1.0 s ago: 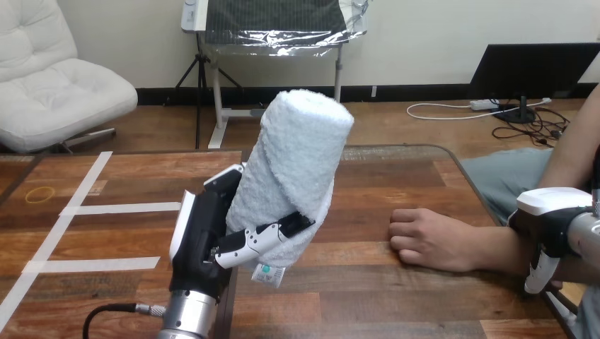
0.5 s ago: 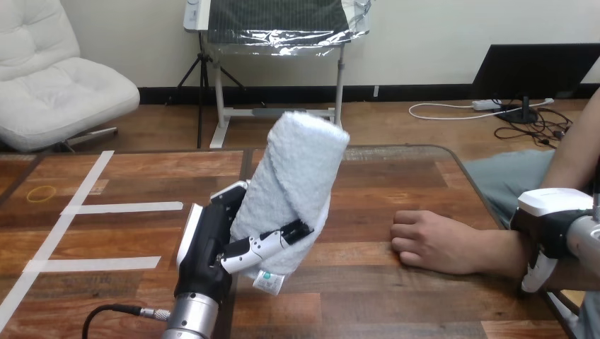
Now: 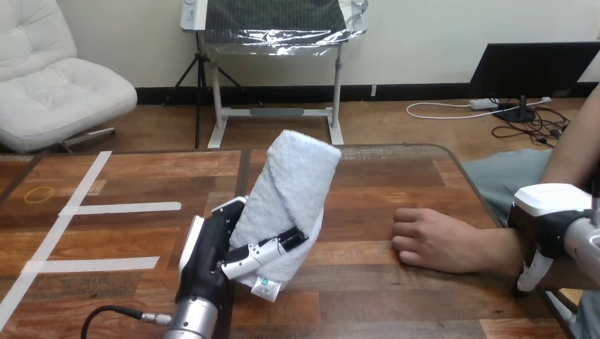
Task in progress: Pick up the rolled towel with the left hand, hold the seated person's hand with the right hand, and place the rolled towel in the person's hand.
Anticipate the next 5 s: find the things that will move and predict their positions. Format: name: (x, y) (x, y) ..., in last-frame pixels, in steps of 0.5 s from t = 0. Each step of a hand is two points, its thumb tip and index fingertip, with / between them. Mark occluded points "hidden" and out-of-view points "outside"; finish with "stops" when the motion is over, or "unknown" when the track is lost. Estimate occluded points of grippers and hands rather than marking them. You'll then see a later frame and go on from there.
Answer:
rolled light-blue towel: (285, 212) (288, 216) (292, 220) (295, 225) (303, 226) (311, 228) (341, 217) (371, 206) (399, 193) (405, 189) (404, 190)
left robot hand: (306, 236)/(272, 197) (308, 239)/(275, 200) (311, 243)/(279, 204) (314, 246)/(282, 208) (321, 248)/(291, 209) (328, 249)/(299, 210) (359, 238)/(328, 199) (389, 228)/(357, 188) (419, 216)/(388, 178) (424, 214)/(390, 177) (423, 213)/(391, 178)
right robot hand: (518, 292)/(544, 269) (517, 288)/(541, 262) (516, 284)/(537, 256) (515, 280)/(534, 249) (510, 274)/(532, 240) (506, 269)/(530, 231) (506, 269)/(529, 230) (506, 269)/(529, 229) (505, 263)/(527, 223) (504, 255)/(524, 212) (506, 255)/(522, 209)
person's hand: (407, 218)/(394, 217) (405, 209)/(391, 202) (404, 199)/(388, 187) (402, 190)/(385, 172) (397, 182)/(386, 160) (393, 174)/(387, 148) (399, 169)/(405, 140) (405, 163)/(424, 132) (434, 153)/(462, 127) (427, 150)/(433, 125) (425, 149)/(432, 123)

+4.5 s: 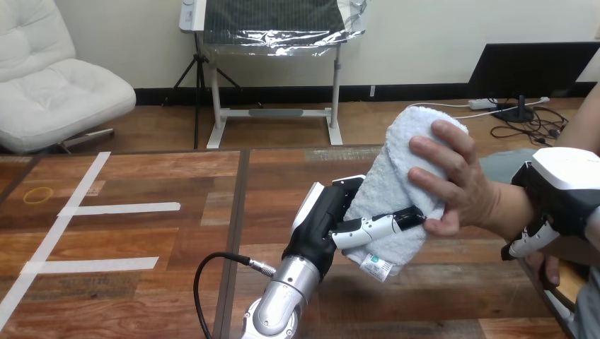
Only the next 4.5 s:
rolled light-blue towel: (405, 189) (404, 190) (403, 191) (406, 193) (415, 197) (430, 201) (427, 193) (415, 180) (414, 164) (413, 148)
left robot hand: (424, 214)/(390, 177) (423, 213)/(391, 178) (423, 212)/(392, 179) (426, 213)/(395, 179) (434, 219)/(404, 183) (454, 233)/(424, 192) (427, 226)/(406, 181) (362, 224)/(370, 184) (312, 212)/(326, 167) (262, 200)/(283, 149)
right robot hand: (504, 255)/(524, 212) (506, 255)/(522, 209) (507, 255)/(520, 206) (509, 257)/(518, 205) (507, 261)/(511, 199) (490, 262)/(496, 183) (472, 250)/(484, 162) (460, 231)/(473, 139) (446, 200)/(466, 114) (431, 168)/(459, 90)
person's hand: (427, 150)/(433, 125) (425, 149)/(432, 123) (424, 148)/(432, 121) (427, 149)/(435, 121) (434, 151)/(443, 123) (444, 152)/(457, 124) (441, 144)/(451, 115) (430, 133)/(437, 101) (427, 120)/(432, 85) (424, 107)/(427, 69)

